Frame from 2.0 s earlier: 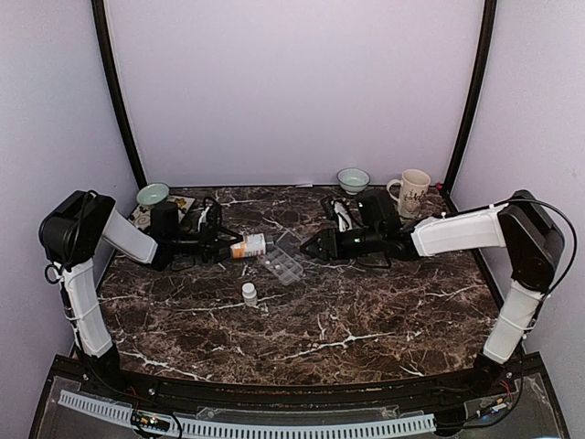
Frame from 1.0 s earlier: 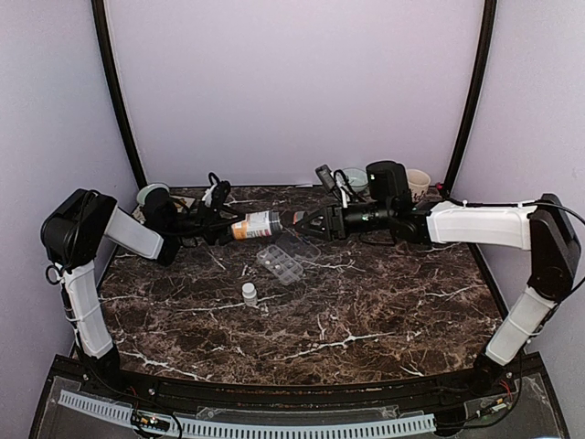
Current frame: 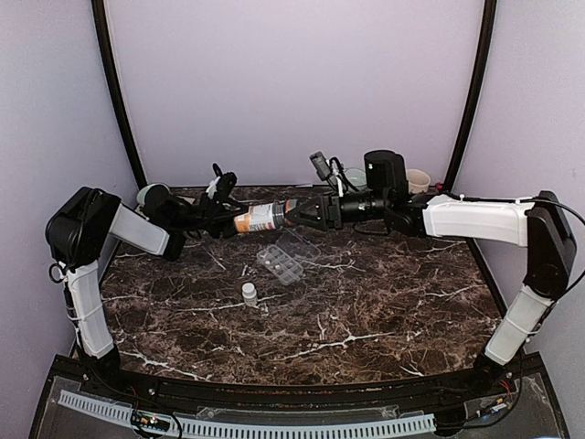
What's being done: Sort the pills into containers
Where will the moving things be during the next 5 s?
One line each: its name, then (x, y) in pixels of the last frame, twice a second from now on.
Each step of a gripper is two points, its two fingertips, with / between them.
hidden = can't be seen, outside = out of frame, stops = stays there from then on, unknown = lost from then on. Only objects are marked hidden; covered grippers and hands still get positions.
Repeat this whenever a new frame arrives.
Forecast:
orange-labelled pill bottle: (260, 218) (260, 218) (261, 218) (261, 219) (261, 219) (262, 219) (263, 219) (264, 216) (266, 209) (266, 203) (266, 201)
grey bottle cap: (286, 213) (286, 213) (285, 214) (285, 215) (285, 216) (285, 217) (287, 217) (288, 214) (289, 206) (289, 200) (289, 197)
robot's left gripper: (255, 221)/(249, 210) (257, 221)/(251, 210) (258, 221)/(251, 210) (258, 222)/(251, 210) (258, 222)/(251, 211) (259, 223)/(252, 212) (261, 223)/(254, 211) (264, 223)/(258, 212) (263, 210)/(259, 201) (264, 209)/(259, 200) (258, 199)/(258, 196)
robot's right gripper: (288, 216)/(293, 213) (287, 216)/(291, 213) (286, 218)/(291, 215) (286, 219)/(290, 216) (287, 220)/(291, 217) (287, 221)/(291, 217) (286, 221)/(290, 218) (286, 220)/(291, 220) (286, 203)/(290, 210) (285, 201)/(289, 208) (284, 191)/(286, 202)

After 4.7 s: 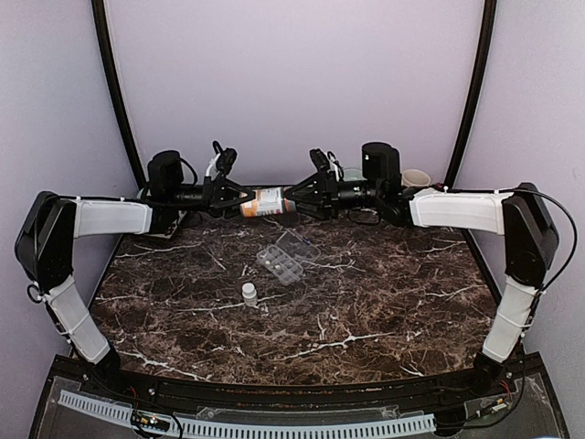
orange-labelled pill bottle: (265, 202) (267, 199) (269, 197) (271, 199) (273, 208) (274, 215) hidden (273, 204) (276, 210) (281, 221) (286, 232)
grey bottle cap: (289, 199) (290, 196) (290, 192) (291, 191) (290, 198) (290, 205) (290, 203) (286, 196) (287, 199) (293, 208) (299, 217)
robot's left gripper: (260, 203)/(257, 197) (256, 196)/(259, 194) (253, 192)/(260, 194) (256, 198)/(267, 206) (258, 208)/(272, 219) (261, 217)/(276, 232) (261, 211)/(277, 227) (264, 210)/(280, 225) (266, 202)/(288, 220) (266, 193)/(295, 214) (247, 175)/(280, 192)
robot's right gripper: (284, 196)/(287, 206) (283, 186)/(285, 200) (283, 181)/(284, 197) (283, 185)/(285, 201) (281, 191)/(286, 206) (281, 201)/(289, 212) (280, 195)/(288, 206) (281, 194)/(290, 204) (278, 201)/(288, 210) (276, 217)/(286, 227) (288, 219)/(299, 227)

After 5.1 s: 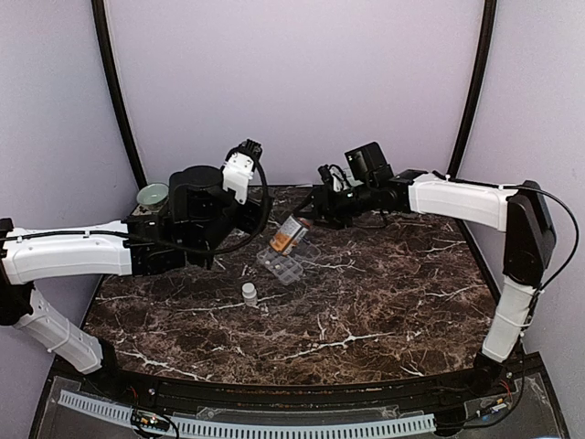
orange-labelled pill bottle: (288, 235) (333, 226) (366, 228) stops
grey bottle cap: (301, 219) (342, 210) (370, 211) (372, 211) (372, 212) (371, 213) (371, 214) (371, 214) (371, 214) (371, 214) hidden
robot's left gripper: (239, 174)/(273, 189) (224, 178)/(257, 188) (223, 191)/(254, 200) (221, 196)/(252, 204) (219, 195)/(250, 203) (219, 195)/(250, 203) (219, 195)/(250, 203) (206, 201)/(236, 204) (184, 213)/(216, 209) (170, 216)/(201, 206) (161, 226)/(191, 215)
robot's right gripper: (297, 213)/(309, 220) (338, 207)/(353, 209) (363, 213)/(378, 211) (367, 212)/(381, 210) (366, 213)/(381, 210) (364, 214)/(380, 212) (362, 215)/(382, 213) (364, 192)/(385, 189) (340, 154)/(372, 149) (311, 153)/(334, 146) (265, 192)/(287, 184)

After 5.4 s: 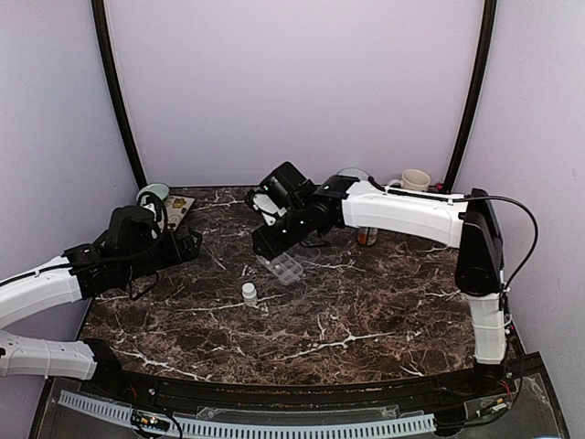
small white pill bottle: (250, 294) (250, 294) (250, 294) (250, 294) (250, 294) (250, 294) (249, 295) (249, 295) (248, 296) (247, 297) (252, 283)
robot's left gripper: (169, 246)/(200, 237) (170, 247)/(198, 237) (170, 248)/(197, 238) (170, 249)/(198, 239) (170, 250)/(198, 240) (170, 251)/(197, 240) (170, 251)/(197, 240) (170, 253)/(197, 242) (170, 255)/(197, 245) (170, 256)/(197, 245) (183, 253)/(211, 243)
robot's right gripper: (256, 250)/(272, 240) (245, 268)/(259, 258) (242, 282)/(255, 272) (245, 294)/(258, 284) (242, 294)/(255, 284) (241, 294)/(253, 284) (241, 293)/(253, 284) (244, 296)/(253, 289) (242, 295)/(253, 287) (242, 293)/(248, 288) (252, 277)/(258, 274)

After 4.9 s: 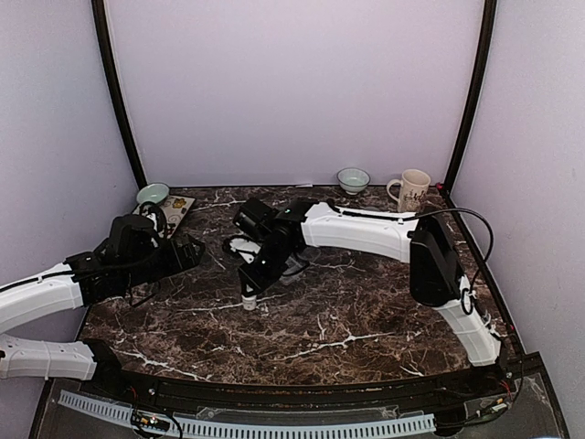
small white pill bottle: (249, 298) (263, 235) (265, 226) (268, 218) (269, 213) (274, 211) (282, 203) (283, 202) (284, 202) (287, 198) (289, 199)
robot's left gripper: (175, 257)/(203, 246) (210, 246)/(233, 238) (248, 229)/(255, 222) (262, 224)/(264, 217) (267, 219)/(266, 215) (274, 219)/(272, 214) (280, 209)/(274, 200) (282, 205)/(276, 195) (283, 205)/(278, 196) stops
robot's right gripper: (246, 292)/(252, 287) (265, 226)/(271, 225) (276, 218)/(281, 220) (276, 208)/(279, 211) (276, 203)/(279, 206) (284, 206)/(285, 208) (294, 200)/(295, 197) (297, 203)/(299, 196) (296, 208)/(300, 198) (305, 201)/(314, 185) (321, 205)/(334, 189)

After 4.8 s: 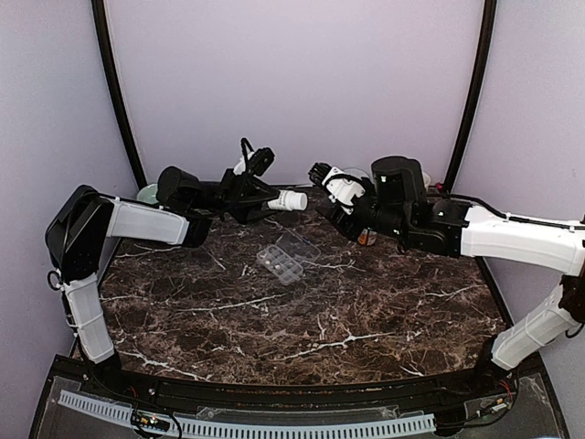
small white pill bottle: (288, 200) (290, 198) (292, 199) (293, 199) (294, 196) (295, 196) (296, 195) (296, 194) (296, 193) (296, 190) (296, 188)
robot's left gripper: (286, 204)/(280, 195) (288, 200)/(283, 194) (288, 200)/(286, 197) (289, 198)/(287, 195) (290, 198)/(288, 195) (292, 199)/(290, 196) (293, 196)/(291, 194) (293, 196)/(291, 194) (293, 195)/(291, 192) (295, 193)/(292, 188) (295, 190)/(291, 185)
robot's right gripper: (318, 208)/(330, 190) (327, 185)/(340, 178) (322, 179)/(330, 187) (317, 193)/(320, 205) (312, 193)/(315, 206) (308, 188)/(310, 200) (307, 189)/(308, 198) (305, 190)/(307, 199) (305, 192)/(307, 197) (306, 192)/(308, 192) (309, 188)/(312, 185)

